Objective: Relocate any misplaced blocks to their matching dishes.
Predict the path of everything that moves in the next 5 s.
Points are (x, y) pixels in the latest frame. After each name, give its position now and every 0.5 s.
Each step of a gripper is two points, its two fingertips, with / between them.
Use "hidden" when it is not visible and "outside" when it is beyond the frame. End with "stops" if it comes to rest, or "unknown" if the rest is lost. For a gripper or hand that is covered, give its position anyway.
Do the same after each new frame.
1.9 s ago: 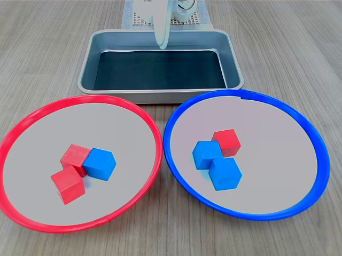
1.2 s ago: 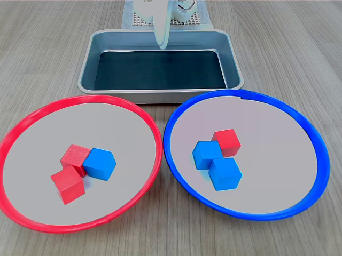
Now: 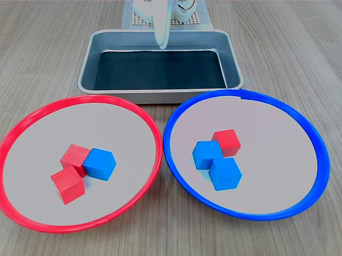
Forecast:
white robot gripper: (160, 45)/(163, 49) (160, 45)/(163, 49) outside outside (92, 69)/(96, 66) (75, 151)/(88, 138) (81, 159)/(95, 139) (87, 167)/(103, 140) (89, 172)/(105, 143) (90, 176)/(105, 147) (92, 178)/(106, 150)

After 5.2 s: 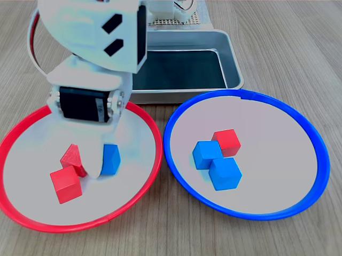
blue cube: (105, 159) (175, 111) (261, 141) (257, 161) (254, 173) stops
red cube: (227, 143) (227, 143) (227, 143) (227, 143) (227, 143) (227, 143) (227, 143) (227, 143) (227, 142) (227, 141) (232, 131)
white robot gripper: (95, 177)/(107, 150) (168, 130)/(175, 107) (264, 161)/(250, 132) (266, 177)/(245, 150) (257, 173)/(233, 147) (232, 137)/(212, 115) (221, 137)/(202, 114) (229, 149)/(209, 124) (234, 153)/(215, 129) (231, 156)/(216, 134) (235, 150)/(221, 127)

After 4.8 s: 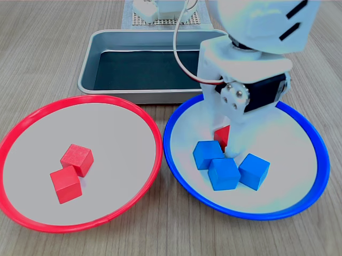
red cube: (228, 139) (239, 119) (107, 119) (89, 149) (105, 162) (97, 178) stops
white robot gripper: (231, 156)/(218, 134) (241, 140)/(226, 118) (102, 137)/(108, 112) (82, 169)/(91, 141) (96, 184)/(107, 154) (100, 181)/(107, 147) (136, 108)/(141, 89) (173, 35)/(176, 30) (170, 35)/(172, 36) (168, 39)/(170, 44) (167, 46)/(169, 50)

